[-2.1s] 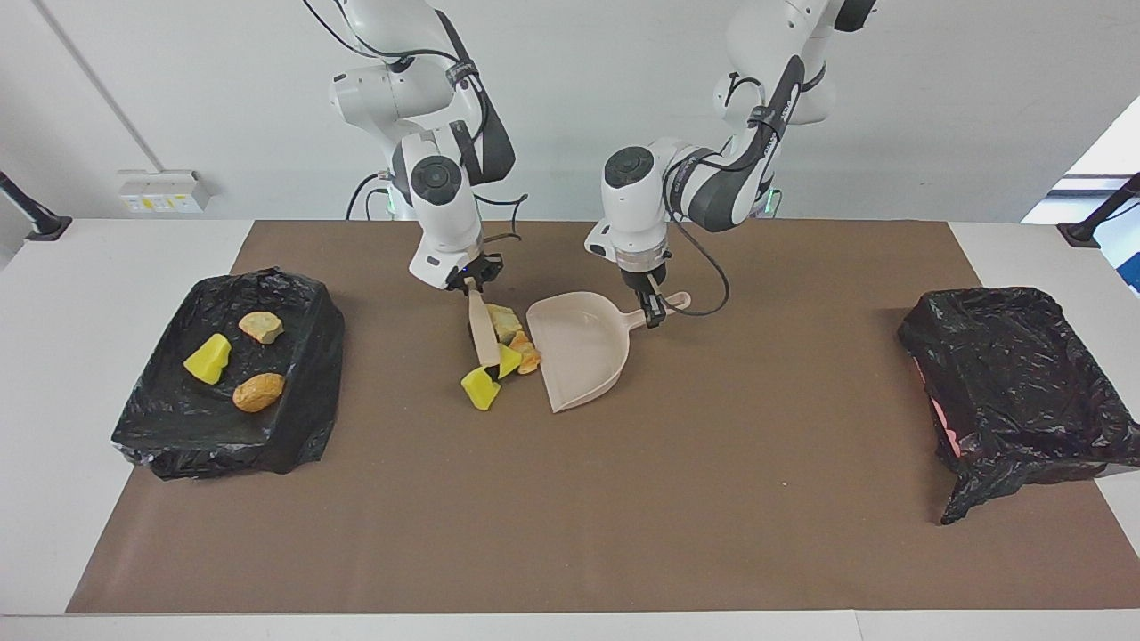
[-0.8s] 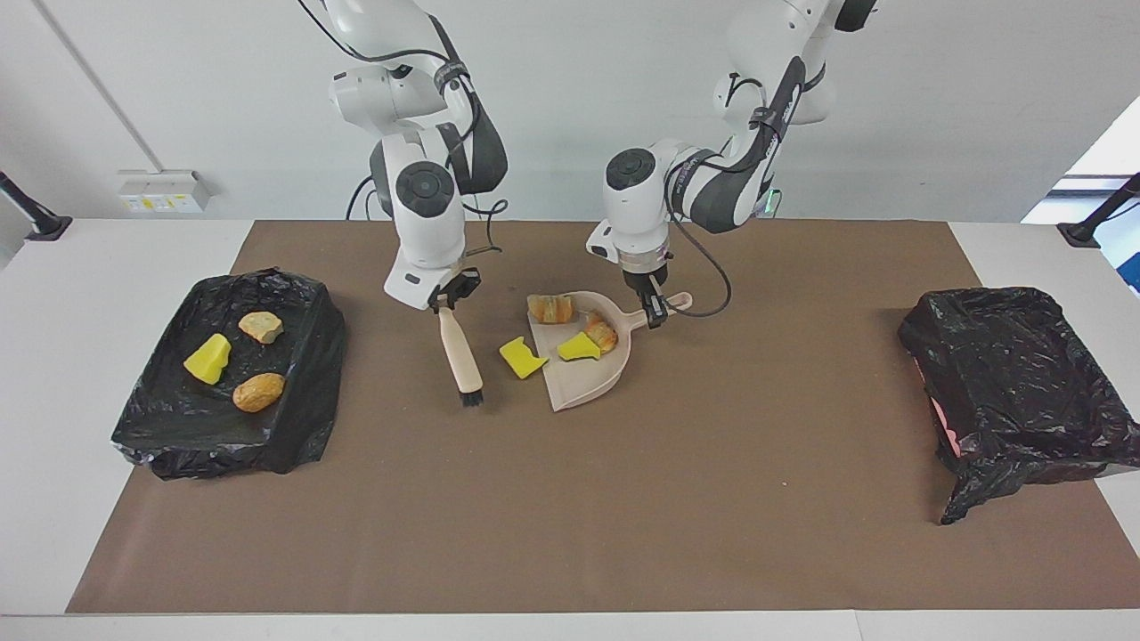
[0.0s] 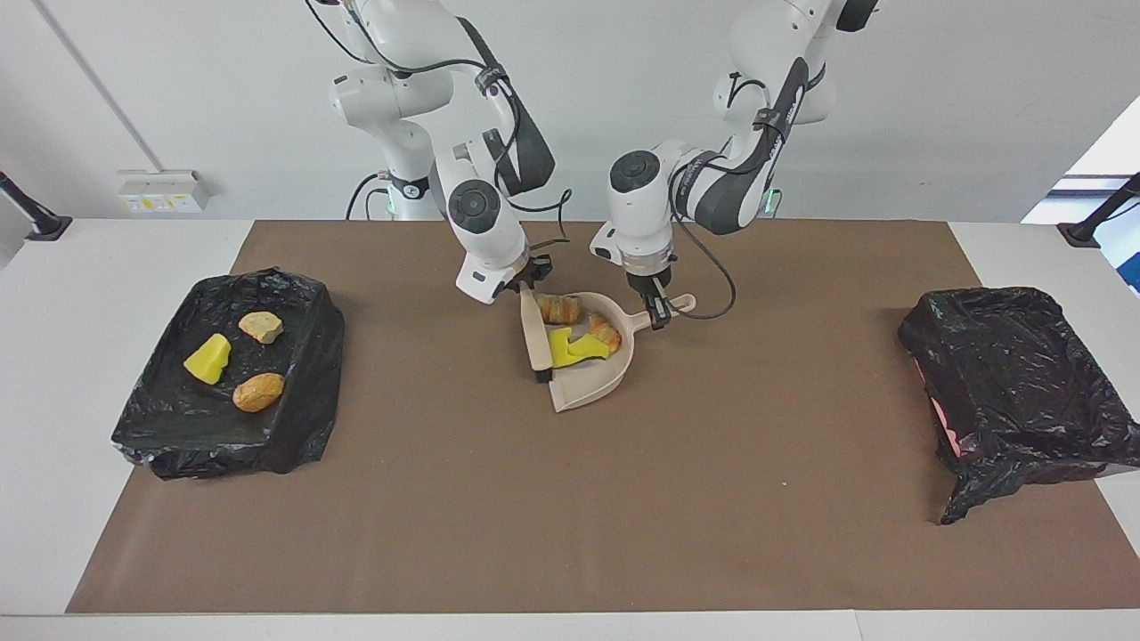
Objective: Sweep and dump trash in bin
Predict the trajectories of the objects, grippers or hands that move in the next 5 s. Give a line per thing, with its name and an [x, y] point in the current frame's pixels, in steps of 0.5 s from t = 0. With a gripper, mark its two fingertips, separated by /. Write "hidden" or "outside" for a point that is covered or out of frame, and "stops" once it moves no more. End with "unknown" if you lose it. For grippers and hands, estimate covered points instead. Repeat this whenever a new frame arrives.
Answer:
beige hand brush: [534, 331] [531, 327] [507, 317] [522, 274] [558, 259] stops
beige dustpan: [588, 345] [594, 347] [603, 349] [635, 356] [717, 349] [820, 340] [897, 329] [978, 327] [1052, 331] [1082, 336] [1106, 338]
large yellow sponge piece: [565, 347] [568, 348] [570, 357] [603, 363] [689, 355] [792, 347] [872, 334] [954, 333] [1026, 341] [1052, 355] [1018, 395]
small yellow sponge piece: [588, 347] [595, 349] [601, 353] [633, 361] [721, 355] [826, 343] [902, 329] [984, 326] [1060, 332] [1092, 347] [1048, 403]
striped croissant piece: [559, 310] [565, 310] [572, 312] [603, 315] [680, 305] [774, 296] [844, 282] [917, 281] [989, 287] [1026, 295] [1021, 310]
golden bread piece: [604, 333] [610, 335] [617, 339] [649, 347] [732, 337] [829, 326] [900, 313] [979, 310] [1051, 312] [1095, 324] [1004, 365]
robot's left gripper: [652, 316]/[657, 328] [660, 320]/[664, 333] [665, 325]/[670, 337] [704, 333]/[709, 347] [792, 324]/[799, 338] [890, 311]/[901, 324] [957, 294]/[971, 307] [1043, 283]/[1061, 295] [1138, 283]/outside outside outside
robot's right gripper: [519, 289]/[530, 286] [515, 284]/[526, 281] [485, 275]/[498, 272] [516, 230]/[528, 229] [550, 223]/[562, 222] [553, 233]/[564, 232] [559, 234]/[570, 234] [556, 236]/[571, 235] [550, 236]/[580, 235] [538, 252]/[581, 251] [488, 290]/[536, 293]

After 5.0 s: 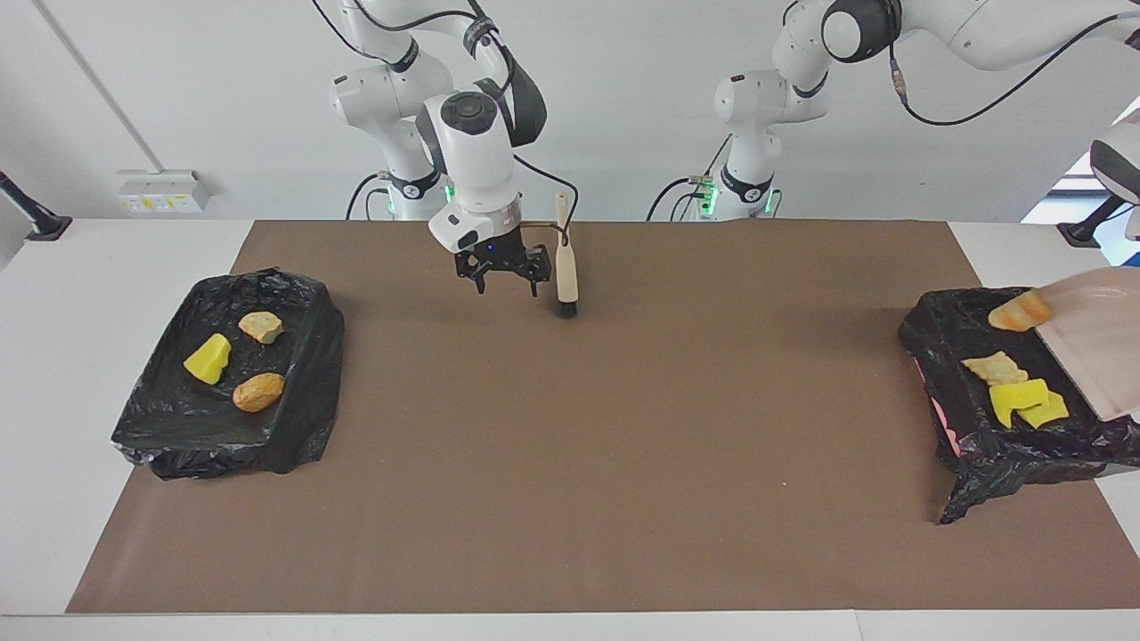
beige dustpan: [1108, 338] [1104, 337] [1057, 346] [944, 377] [823, 407] [737, 419] [664, 421] [615, 426] [591, 435] [585, 436] [579, 431]
striped croissant piece: [1021, 312] [976, 342] [974, 342] hidden [974, 342] stops
robot's left gripper: outside outside outside [1023, 321]/[1039, 335] [863, 341]/[881, 351] [758, 342]/[776, 348] [665, 345]/[683, 347] [617, 348]/[635, 350] [584, 367]/[602, 368] stops
robot's right gripper: [484, 291]/[533, 294] [426, 278]/[482, 282] [367, 234]/[429, 240] [309, 197]/[373, 208] [261, 179]/[324, 189] [264, 189]/[329, 192] [268, 192]/[333, 193] [262, 199]/[324, 202] [257, 206]/[318, 209] stops

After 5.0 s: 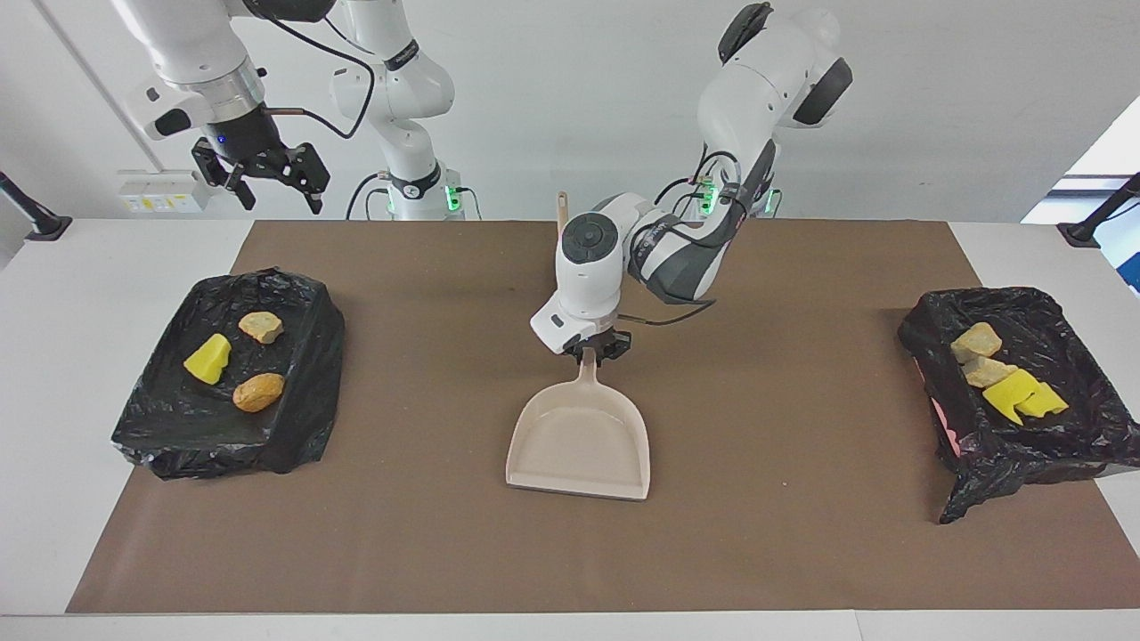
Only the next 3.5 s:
robot's left gripper: [581, 362]/[597, 363] [575, 359]/[604, 362] [613, 348]/[667, 347] [724, 331]/[784, 333] [828, 256]/[892, 263] [861, 210]/[926, 214] [874, 210]/[939, 215] [874, 208]/[940, 213]

